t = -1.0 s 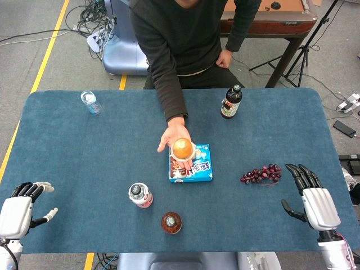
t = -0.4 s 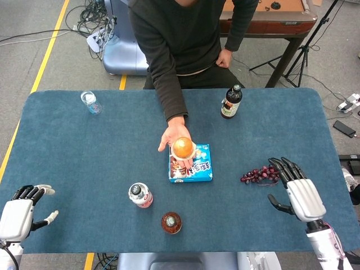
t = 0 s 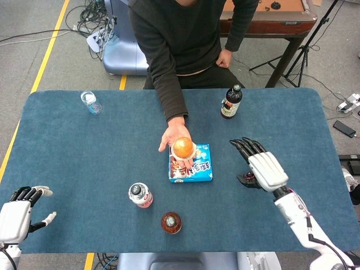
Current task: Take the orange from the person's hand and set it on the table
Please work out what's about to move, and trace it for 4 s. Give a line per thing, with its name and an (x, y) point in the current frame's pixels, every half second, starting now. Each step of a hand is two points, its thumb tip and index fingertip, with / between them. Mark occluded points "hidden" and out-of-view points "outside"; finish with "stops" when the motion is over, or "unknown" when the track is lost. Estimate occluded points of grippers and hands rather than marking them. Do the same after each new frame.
orange in a clear cup: (183, 148) (184, 147) (183, 147) (184, 147) (191, 144) (223, 146) (231, 156) (229, 163) (229, 163)
right robot hand: (238, 176)/(230, 141) (203, 161)/(192, 125) (186, 160)/(174, 129) (183, 155)/(177, 139) (190, 150)/(184, 135) (220, 153)/(216, 138) (228, 161)/(224, 148) (237, 167)/(231, 145) (265, 172)/(261, 146)

